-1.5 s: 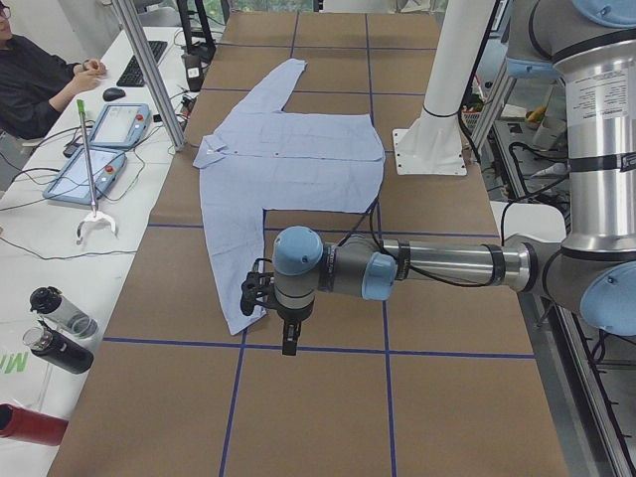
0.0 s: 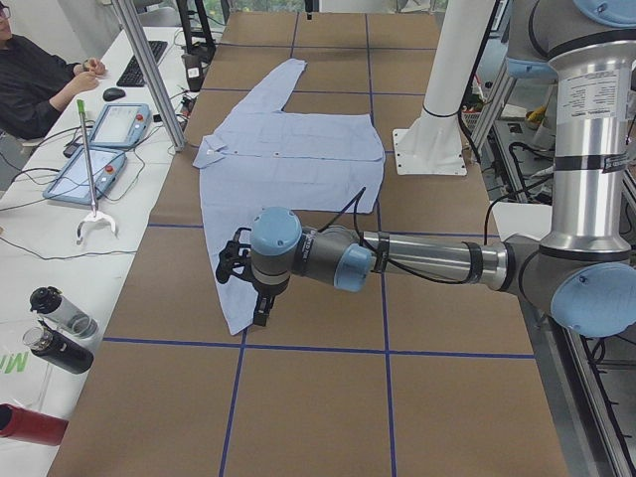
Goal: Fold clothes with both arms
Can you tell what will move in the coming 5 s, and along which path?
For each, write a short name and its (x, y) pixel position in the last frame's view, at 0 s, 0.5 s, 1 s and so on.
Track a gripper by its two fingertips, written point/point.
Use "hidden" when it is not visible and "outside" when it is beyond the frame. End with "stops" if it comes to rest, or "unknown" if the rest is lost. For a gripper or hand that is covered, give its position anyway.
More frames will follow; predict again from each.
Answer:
robot's right gripper: (311, 20)/(309, 13) (303, 36)/(302, 29) (299, 52)/(297, 45) (299, 59)/(297, 52) (302, 65)/(301, 58) (304, 65)/(303, 59) (304, 65)/(303, 60) (304, 66)/(303, 61) (304, 67)/(303, 63) (303, 63)/(303, 63) (297, 55)/(297, 55)

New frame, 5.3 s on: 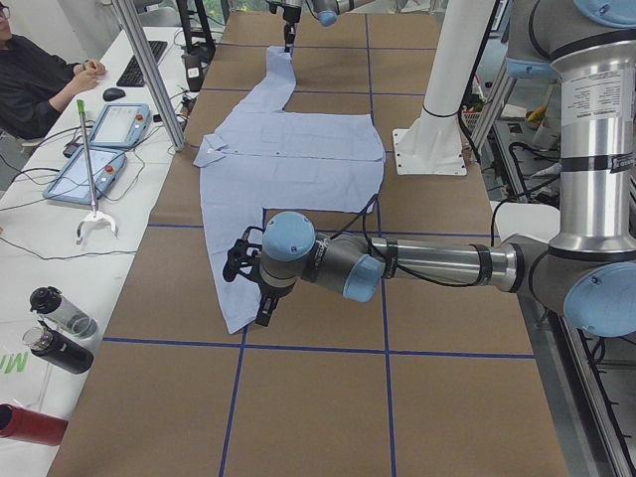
robot's left gripper: (264, 317)/(277, 283) (264, 315)/(277, 281) (265, 315)/(277, 281) (267, 317)/(279, 283) (273, 312)/(285, 278) (275, 310)/(287, 276) (274, 311)/(286, 277) (264, 305)/(273, 273) (250, 319)/(253, 287) (226, 332)/(229, 307) (233, 323)/(234, 303)
robot's right gripper: (287, 53)/(287, 53) (268, 62)/(268, 62) (256, 77)/(256, 77) (256, 106)/(255, 106) (261, 137)/(260, 136) (262, 155)/(260, 151) (268, 159)/(261, 147) (276, 131)/(273, 119) (282, 99)/(283, 86) (283, 87)/(286, 76) (282, 86)/(286, 75)

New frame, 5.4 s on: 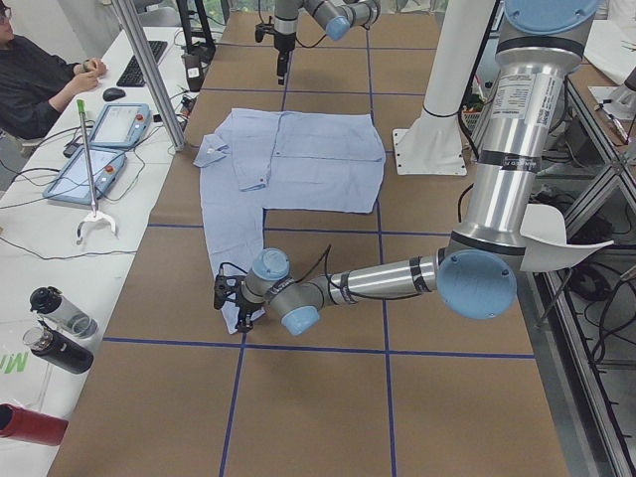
light blue shirt: (278, 182) (278, 182) (278, 182) (278, 182) (278, 182) (279, 180) (281, 176) (282, 172) (284, 168) (285, 164) (286, 162)
robot's left gripper: (239, 327)/(239, 307) (243, 333)/(243, 313) (243, 333)/(243, 316) (243, 331)/(242, 317) (242, 324)/(241, 320) (240, 309)/(240, 309) (229, 265)/(229, 265) (214, 186)/(214, 186) (231, 127)/(231, 127) (243, 110)/(243, 109) (249, 103)/(249, 103)
robot's right gripper: (282, 85)/(285, 74) (282, 85)/(285, 74) (282, 85)/(285, 73) (282, 84)/(285, 73) (282, 83)/(285, 72) (282, 82)/(285, 71) (291, 75)/(294, 64) (301, 65)/(302, 52) (304, 55)/(303, 42) stops

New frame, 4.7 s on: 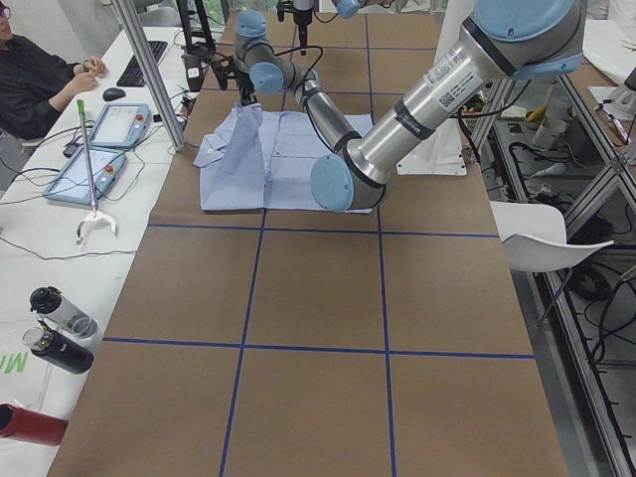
robot's left gripper: (245, 106)/(245, 106) (252, 103)/(252, 103) (261, 106)/(261, 105) (272, 109)/(272, 109) (271, 114)/(271, 114) (272, 112)/(272, 111) (274, 106)/(275, 88) (277, 122)/(277, 99) (287, 129)/(286, 106) (296, 133)/(297, 109) (296, 131)/(297, 108)
robot's right gripper: (304, 55)/(303, 43) (304, 56)/(303, 44) (304, 56)/(303, 44) (304, 56)/(303, 44) (304, 56)/(303, 44) (304, 56)/(303, 44) (303, 55)/(302, 43) (303, 55)/(303, 43) (317, 73)/(318, 65) (341, 92)/(342, 84) (356, 105)/(357, 96)

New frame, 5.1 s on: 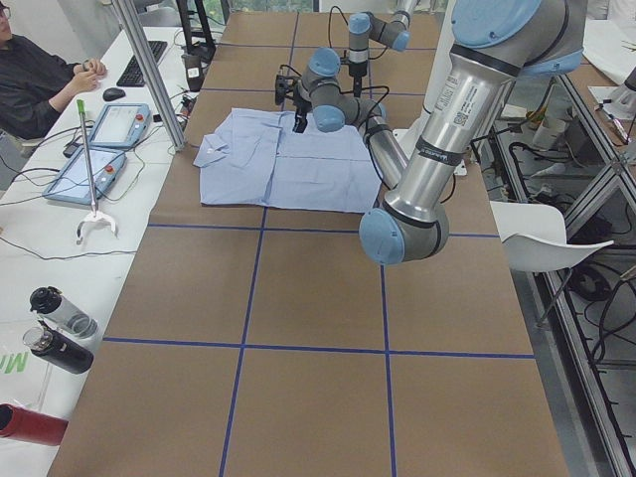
robot's right gripper: (358, 107)/(359, 98) (366, 114)/(365, 105) (370, 117)/(370, 108) (373, 119)/(372, 111) (373, 122)/(373, 114) (373, 121)/(372, 113) stops

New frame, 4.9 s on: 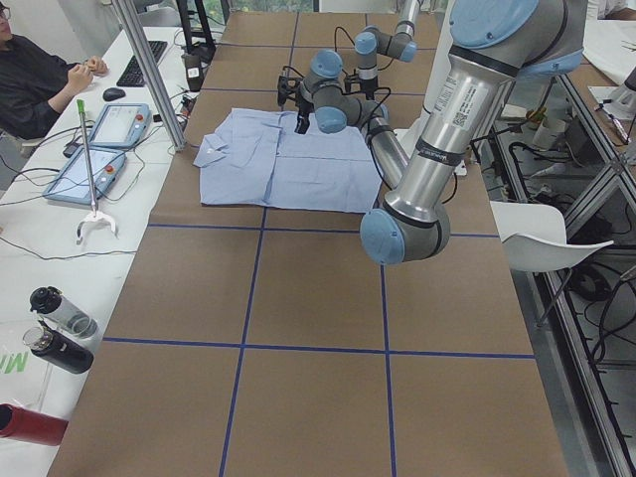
robot's left gripper: (297, 131)/(298, 108) (297, 132)/(298, 109) (299, 141)/(299, 118) (312, 175)/(311, 153) (335, 205)/(331, 185) (362, 209)/(355, 190) (368, 211)/(361, 193) (368, 215)/(362, 199) stops
robot's right gripper: (373, 118)/(373, 116) (372, 115)/(372, 115) (369, 108)/(369, 108) (362, 102)/(362, 102) (359, 100)/(359, 100) stops

